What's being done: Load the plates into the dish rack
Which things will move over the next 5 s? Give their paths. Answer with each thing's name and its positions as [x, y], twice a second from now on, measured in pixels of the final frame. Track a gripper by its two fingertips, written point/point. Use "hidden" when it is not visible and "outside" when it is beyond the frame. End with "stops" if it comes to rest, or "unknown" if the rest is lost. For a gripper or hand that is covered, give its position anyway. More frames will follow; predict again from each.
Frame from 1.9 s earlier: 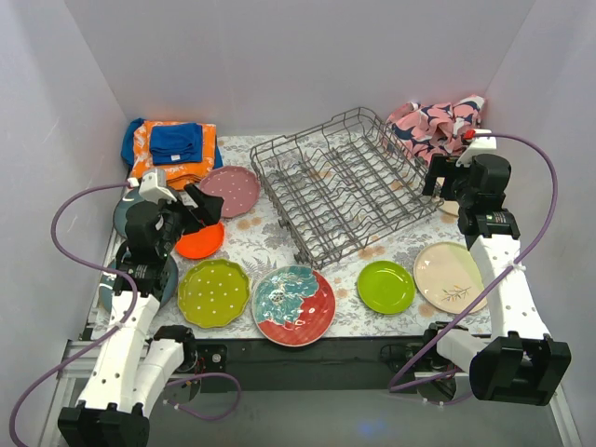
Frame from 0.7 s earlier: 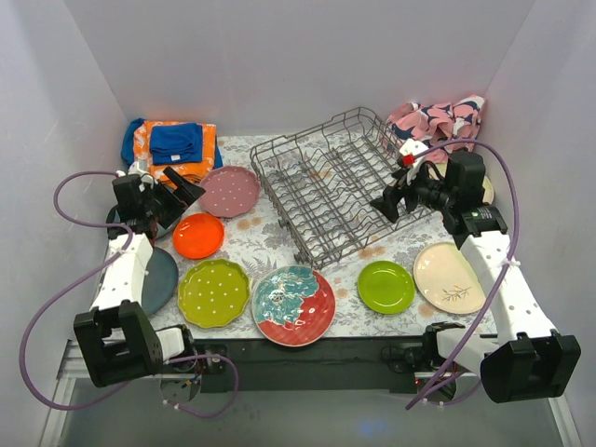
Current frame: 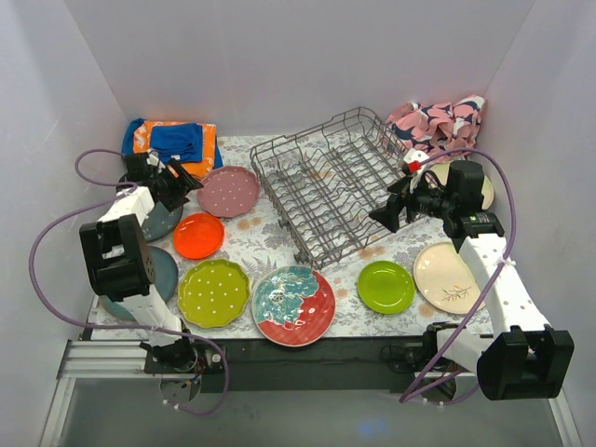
pink polka-dot plate: [228, 192] [228, 192] [227, 193] [220, 195] [211, 186] [222, 176] [256, 183] [269, 185] [286, 186] [314, 185] [315, 195]
robot's left gripper: [188, 200]/[202, 186] [198, 205]/[207, 198] [201, 200]/[203, 199] [194, 203]/[196, 202] [183, 198]/[184, 196] [182, 194]/[183, 192] [207, 193]/[209, 191] [231, 192]/[233, 191] [242, 195]/[244, 194] [247, 194]/[257, 183] [275, 202]/[284, 195]
robot's right gripper: [369, 212]/[386, 189] [370, 213]/[387, 190] [371, 213]/[388, 191] [369, 215]/[384, 193] [342, 213]/[351, 191] [300, 205]/[308, 182] [278, 183]/[298, 174] [277, 183]/[299, 183] [291, 191]/[295, 192] [320, 191]/[323, 193] [332, 185]/[333, 185]

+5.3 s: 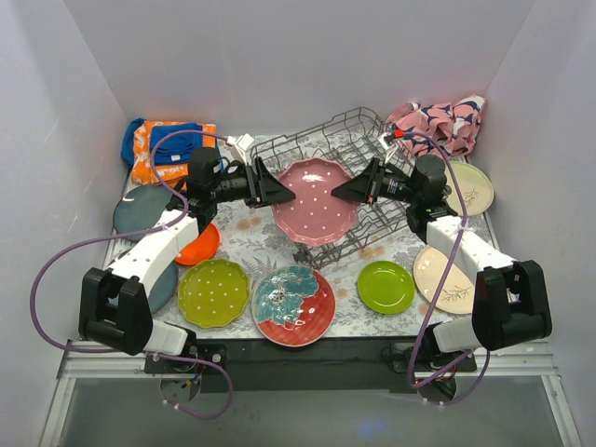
pink polka-dot plate: [316, 201] [322, 202] [327, 203] [323, 192] [313, 169] [304, 138] [303, 131] [312, 129] [319, 131] [327, 134] [332, 136]
robot's left gripper: [288, 199]/[296, 196] [296, 207]/[301, 205] [305, 214]/[308, 213] [307, 210]/[310, 208] [292, 177]/[295, 175] [284, 146]/[289, 146] [284, 136]/[289, 138] [296, 132]/[302, 135] [300, 132]/[305, 135] [308, 134]/[313, 138] [312, 135]/[317, 140]
robot's right gripper: [332, 189]/[333, 189] [337, 186]/[338, 187] [338, 185]/[340, 185] [343, 180]/[349, 181] [364, 182]/[372, 177] [378, 190]/[389, 179] [382, 191]/[394, 181] [388, 190]/[399, 181] stops

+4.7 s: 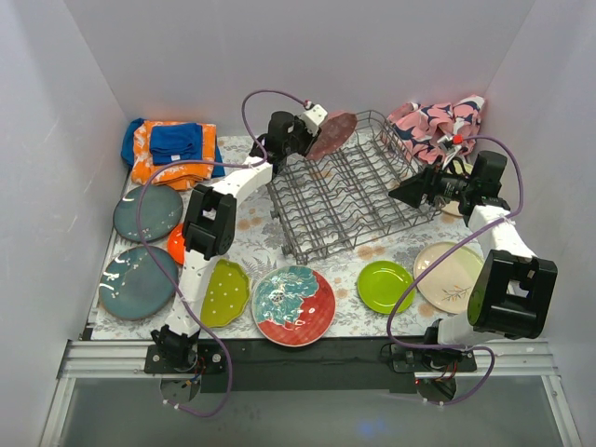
robot's left gripper: [311, 135]/[316, 139] [312, 136]/[317, 140] [311, 138]/[316, 143] [304, 143]/[313, 150] [297, 140]/[311, 147] [296, 134]/[310, 139] [297, 132]/[313, 137] [277, 112]/[301, 116] [228, 173]/[255, 175] [185, 208]/[214, 208] [168, 227]/[197, 223]
robot's right gripper: [390, 191]/[400, 183] [390, 191]/[400, 183] [390, 191]/[400, 183] [390, 191]/[400, 183] [390, 191]/[400, 183] [390, 191]/[400, 183] [390, 192]/[400, 183] [389, 192]/[399, 184] [347, 186]/[356, 167] [257, 233]/[262, 210] [218, 247]/[231, 229]

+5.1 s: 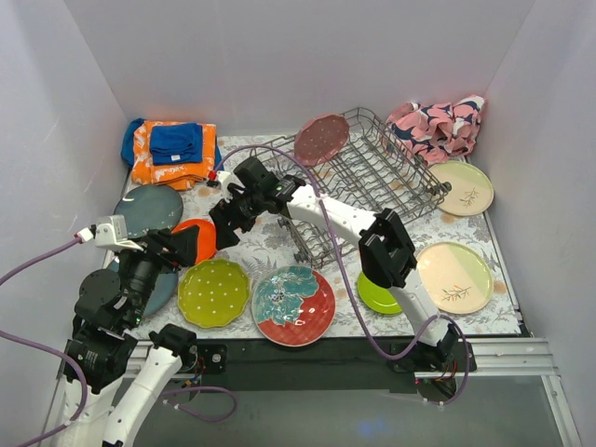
small orange plate: [194, 241] [194, 241] [194, 241] [194, 241] [202, 232] [193, 204] [250, 194] [294, 206] [301, 211] [298, 205] [306, 161]
robot's left gripper: [168, 227]/[196, 223] [166, 227]/[195, 222] [168, 228]/[196, 222] [176, 228]/[201, 221] [187, 225]/[209, 217] [194, 223]/[215, 216] [217, 214]/[236, 209] [260, 217]/[277, 213] [285, 220]/[291, 220] [284, 214]/[287, 214] [290, 166]/[293, 167]
robot's right gripper: [217, 247]/[230, 230] [207, 243]/[221, 236] [212, 243]/[222, 241] [216, 240]/[218, 240] [225, 225]/[225, 225] [219, 195]/[219, 195] [277, 180]/[277, 180] [318, 192]/[318, 192] [324, 197]/[324, 197] [331, 200]/[340, 190] [387, 193]/[403, 182]

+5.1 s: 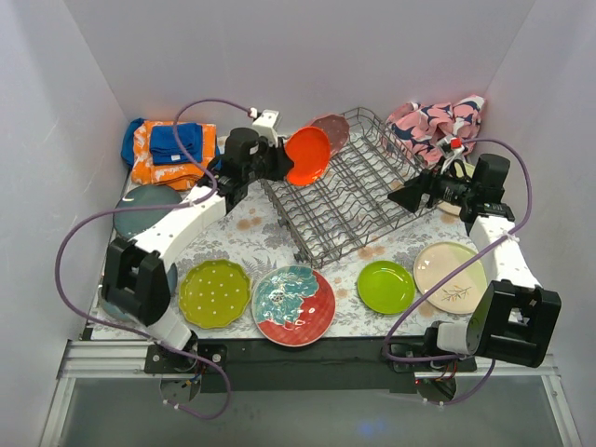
small orange plate: [306, 156] [320, 142] [321, 138] [324, 144] [325, 148] stops
robot's left gripper: [291, 163]/[294, 164] [305, 144]/[308, 146] [307, 141]/[309, 142] [309, 147]/[312, 148] [312, 149]/[315, 151] [312, 148]/[317, 151] [311, 144]/[321, 150] [295, 119]/[311, 126] [255, 170]/[279, 176] [243, 230]/[264, 232] [247, 240]/[267, 240]
robot's right gripper: [388, 194]/[403, 183] [387, 195]/[401, 183] [386, 195]/[400, 183] [386, 196]/[399, 183] [386, 196]/[399, 183] [386, 196]/[399, 184] [386, 196]/[399, 184] [386, 201]/[397, 187] [393, 235]/[408, 218] [398, 274]/[407, 257] [394, 277]/[400, 263]

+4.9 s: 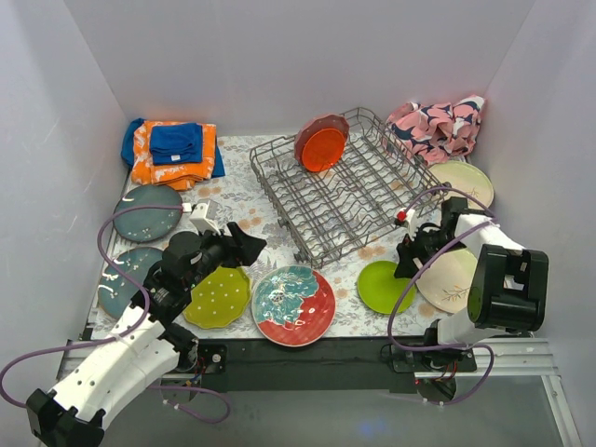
small plain lime-green plate: [386, 287] [385, 289] [385, 291] [385, 289] [385, 281] [381, 266] [369, 254] [339, 207] [309, 158] [320, 145] [329, 142]
robot's left gripper: [246, 240]/[265, 240] [251, 242]/[270, 242] [263, 244]/[279, 245] [279, 248]/[293, 250] [289, 249]/[301, 249] [306, 252]/[319, 252] [337, 256]/[350, 257] [330, 240]/[332, 240] [289, 164]/[292, 164] [302, 149]/[304, 150] [310, 145]/[313, 146]
robot's right gripper: [394, 275]/[401, 259] [394, 274]/[398, 265] [395, 270]/[395, 269] [395, 265]/[395, 265] [397, 256]/[397, 256] [394, 242]/[394, 242] [382, 227]/[382, 227] [377, 230]/[379, 219] [389, 229]/[400, 216] [391, 219]/[405, 206] [391, 219]/[404, 207]

